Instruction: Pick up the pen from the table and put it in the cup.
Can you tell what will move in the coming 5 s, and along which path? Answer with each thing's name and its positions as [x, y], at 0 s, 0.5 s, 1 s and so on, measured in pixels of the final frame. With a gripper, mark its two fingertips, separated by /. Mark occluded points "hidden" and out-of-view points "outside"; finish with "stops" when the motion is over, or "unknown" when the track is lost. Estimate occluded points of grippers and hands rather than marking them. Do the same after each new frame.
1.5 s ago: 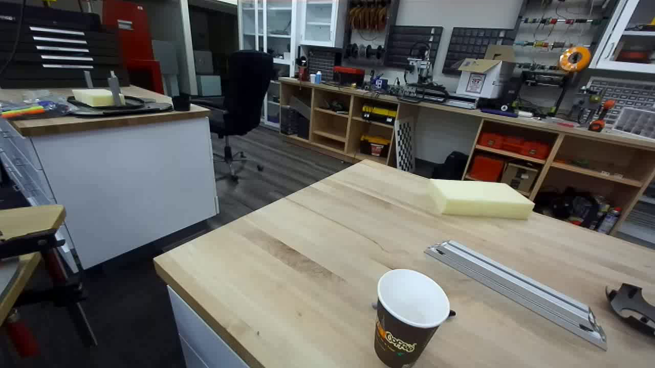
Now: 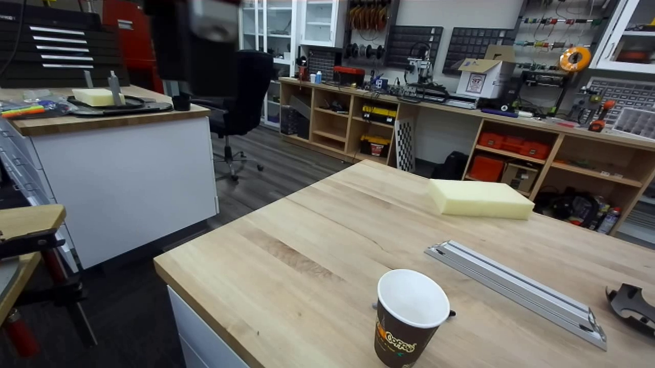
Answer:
gripper: [217, 92]/[180, 79] [322, 149]/[271, 119] [356, 184]/[315, 151] [386, 222]/[348, 191] [407, 249]/[373, 219] [404, 276]/[374, 244] [410, 280]/[377, 250] [395, 277]/[362, 248] [397, 272]/[362, 243] [411, 286]/[375, 256] [428, 305]/[388, 275]

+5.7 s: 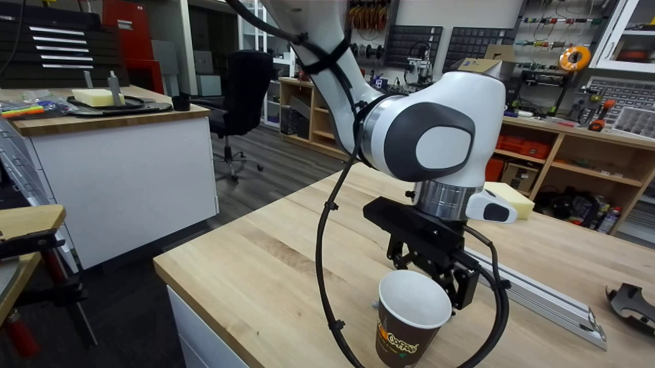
gray marker pen with black cap: [414, 309] hidden hidden hidden [423, 248] [440, 251] [434, 246] [435, 252] [440, 262] [445, 272] [438, 284]
gripper: [439, 317]/[399, 286] [428, 315]/[409, 299] [422, 308]/[416, 303] [415, 288]/[409, 283] [422, 252]/[415, 248] [454, 250]/[447, 246] [449, 246]/[441, 241] [439, 242]/[432, 237] [448, 263]/[440, 257] [460, 264]/[451, 259] [444, 260]/[435, 255]

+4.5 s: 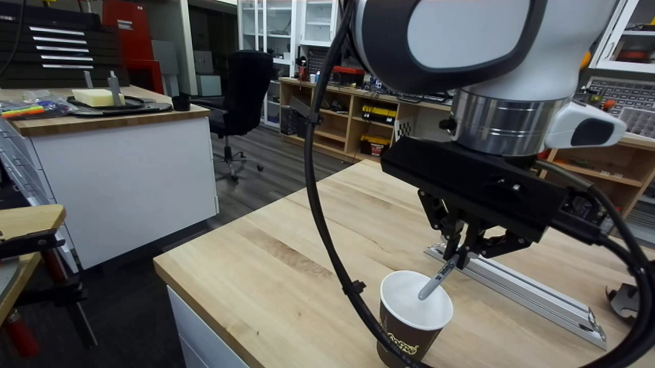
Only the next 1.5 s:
gray marker pen with black cap: [445, 271] [439, 283] [432, 295] [427, 305]
gripper: [460, 265]/[451, 260] [445, 259]/[437, 254] [437, 272]/[428, 266] [468, 260]/[429, 237]

